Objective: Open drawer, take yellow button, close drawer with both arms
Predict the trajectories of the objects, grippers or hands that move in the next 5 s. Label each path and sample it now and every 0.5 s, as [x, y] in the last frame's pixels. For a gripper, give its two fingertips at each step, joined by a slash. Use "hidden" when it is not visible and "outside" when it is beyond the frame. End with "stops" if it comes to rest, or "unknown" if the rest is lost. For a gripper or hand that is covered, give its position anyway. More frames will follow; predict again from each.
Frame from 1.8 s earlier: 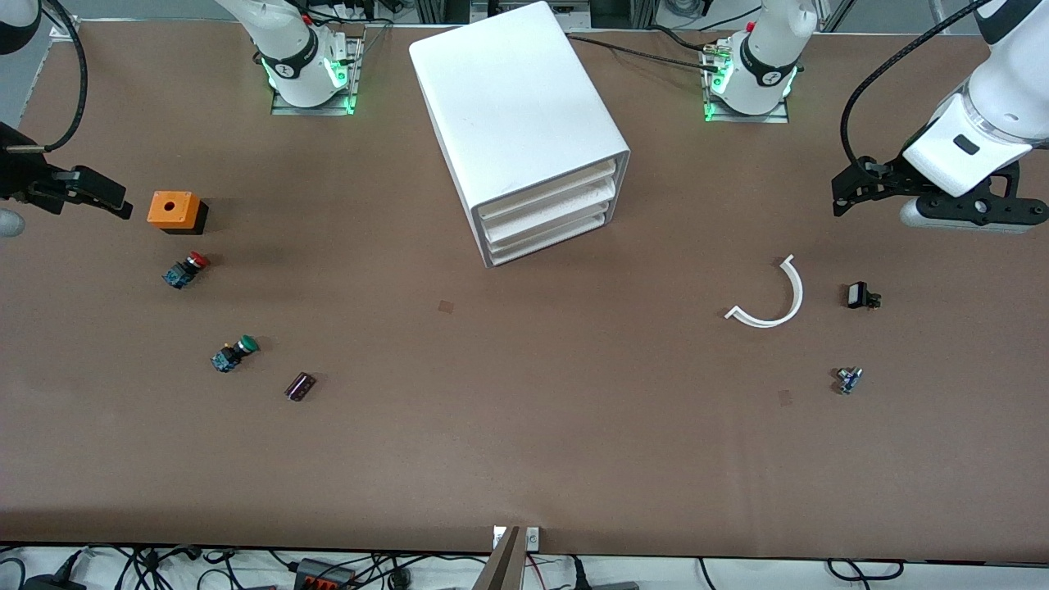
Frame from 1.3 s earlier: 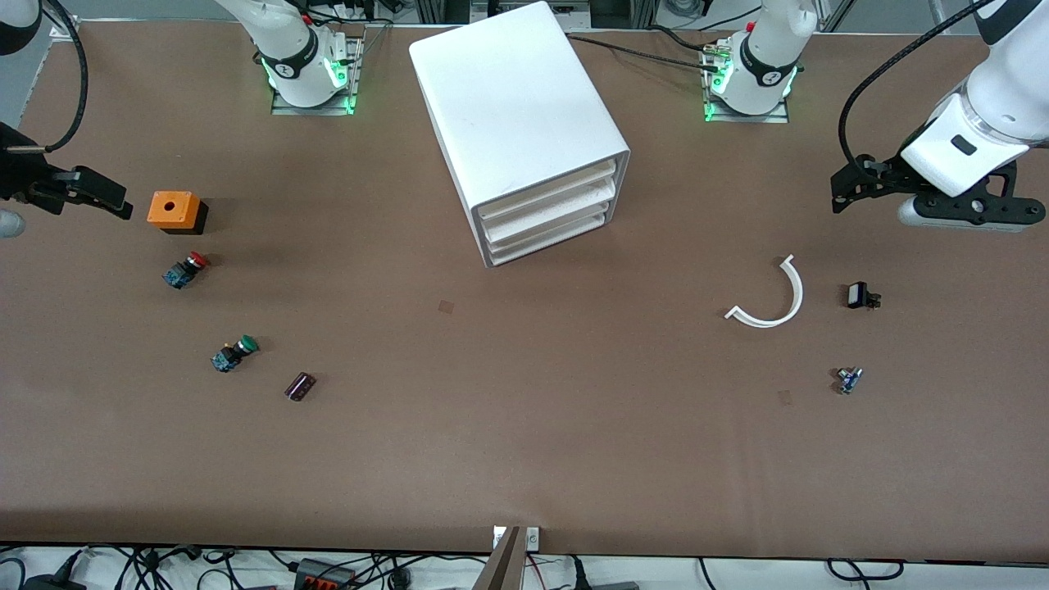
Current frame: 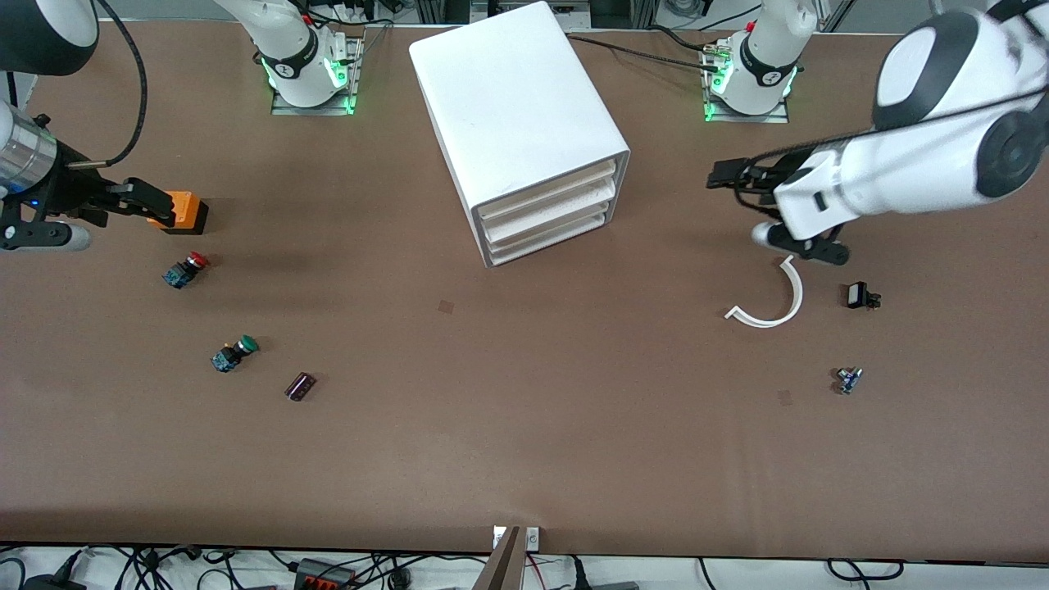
white drawer: [528, 133] [528, 133] [528, 133] [528, 133] [528, 133] [528, 133] [545, 174] [559, 209] stops
yellow push button: hidden hidden hidden hidden hidden hidden [552, 203] [564, 233] stops
robot's left gripper: [707, 182]/[755, 198] [642, 191]/[668, 222] [593, 196]/[608, 225] [581, 182]/[589, 205] [569, 175]/[574, 188] [570, 178]/[571, 183] [591, 211]/[593, 215] [609, 252]/[610, 256] [617, 254]/[623, 273] [645, 240]/[669, 262] [705, 264]/[751, 277]
robot's right gripper: [108, 221]/[171, 221] [147, 223]/[206, 224] [207, 221]/[266, 224] [267, 222]/[323, 233] [320, 212]/[374, 231] [361, 208]/[409, 234] [395, 204]/[436, 237] [432, 198]/[467, 236] [472, 204]/[499, 246] [516, 207]/[538, 252] [545, 212]/[560, 259]

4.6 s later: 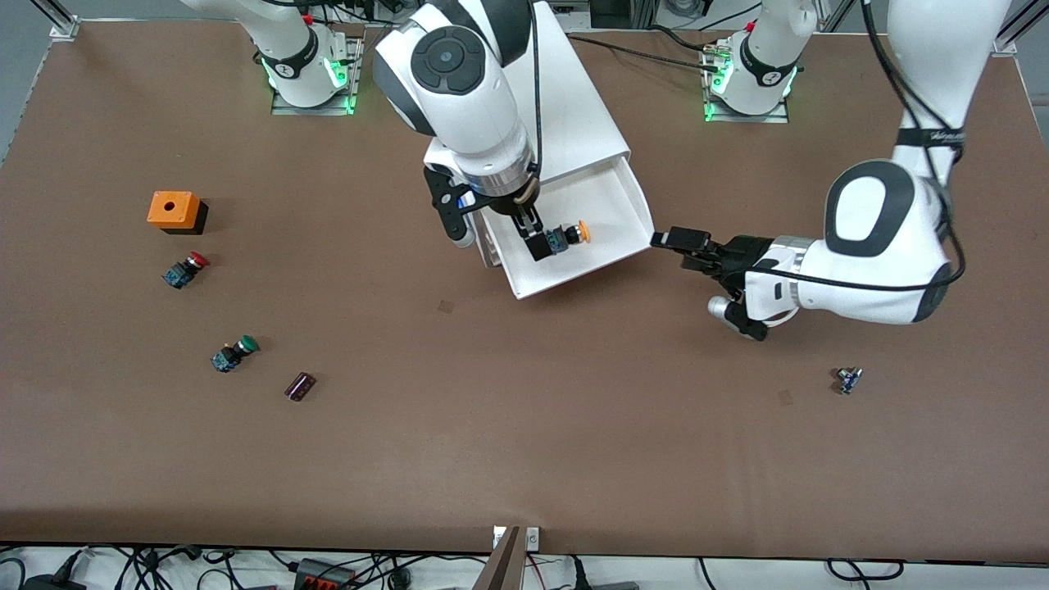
yellow push button: [567, 239] [567, 239] [567, 239] [567, 239] [567, 239] [567, 238] [569, 236] [565, 241] [494, 264] [402, 274] [347, 285]
robot's left gripper: [651, 240]/[678, 261] [713, 268]/[761, 280] [757, 301]/[812, 312] [757, 323]/[813, 331] [758, 326]/[814, 330] [758, 326]/[814, 330] [758, 325]/[814, 330] [734, 324]/[790, 321] [650, 328]/[701, 314] [601, 321]/[648, 304] [566, 294]/[611, 278]
robot's right gripper: [520, 208]/[541, 253] [546, 211]/[562, 258] [550, 212]/[564, 259] [549, 217]/[562, 264] [548, 218]/[562, 264] [555, 219]/[567, 256] [562, 227]/[569, 248] [561, 238]/[568, 261] [484, 261]/[498, 280] [386, 275]/[407, 285] [335, 288]/[357, 291]

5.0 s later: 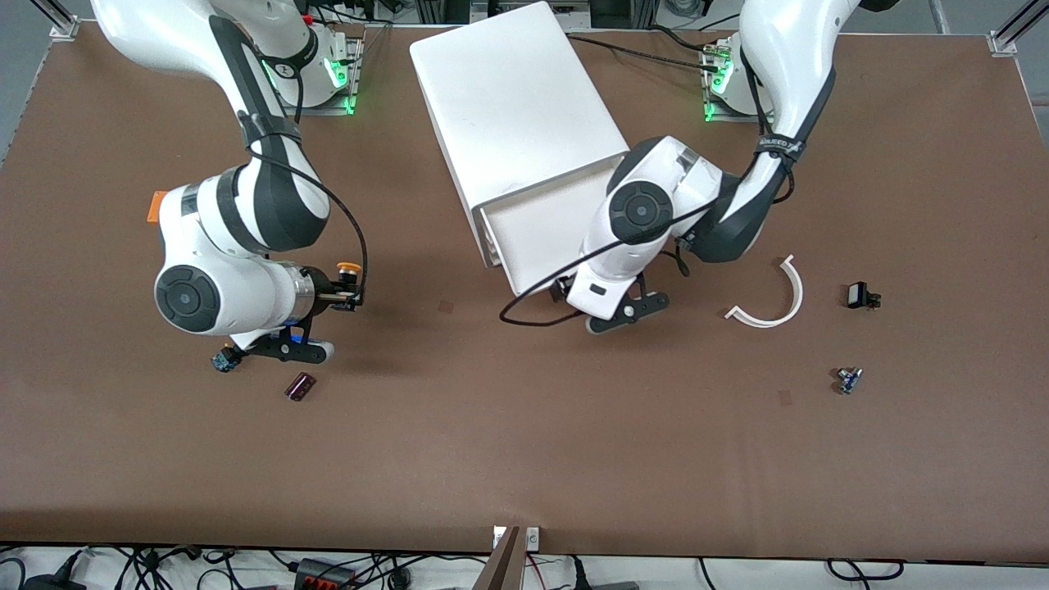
white drawer: [562, 215] [547, 180] [533, 146] [528, 134] stops
yellow push button: [347, 285] [343, 290] [343, 297] [348, 304] [351, 308] [352, 312] stops
robot's left gripper: [567, 295]/[612, 279] [553, 253]/[600, 239] [537, 225]/[583, 213] [538, 215]/[584, 203] [537, 213]/[583, 201] [631, 276]/[681, 259] [734, 279]/[795, 274] [838, 231]/[903, 238] [853, 213]/[918, 221] [869, 216]/[934, 222] [867, 215]/[932, 222]
robot's right gripper: [336, 288]/[358, 291] [333, 294]/[354, 292] [332, 302]/[353, 299] [338, 309]/[358, 306] [336, 317]/[356, 314] [330, 320]/[359, 316] [305, 322]/[351, 317] [236, 294]/[291, 292] [133, 261]/[193, 267] [91, 257]/[154, 265] [36, 245]/[100, 250]

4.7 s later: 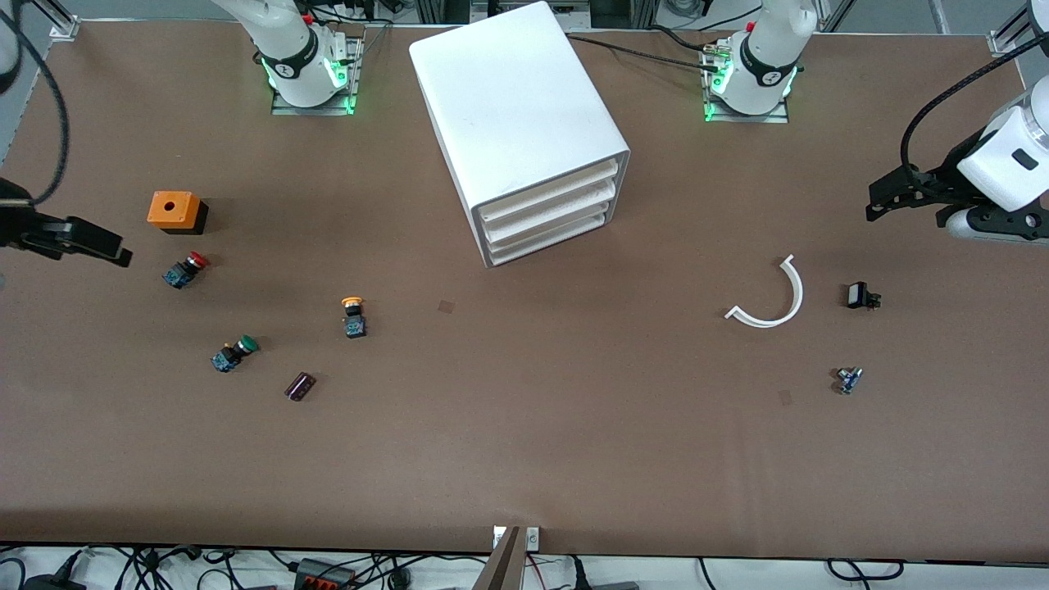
robot's right gripper: [64, 253]/[126, 260] [32, 244]/[97, 248] [47, 233]/[112, 237] [61, 217]/[125, 220] [61, 218]/[125, 221] [54, 216]/[119, 220] [62, 215]/[126, 218] [63, 215]/[127, 217] [67, 210]/[131, 212] [65, 207]/[129, 209] [65, 201]/[129, 203]

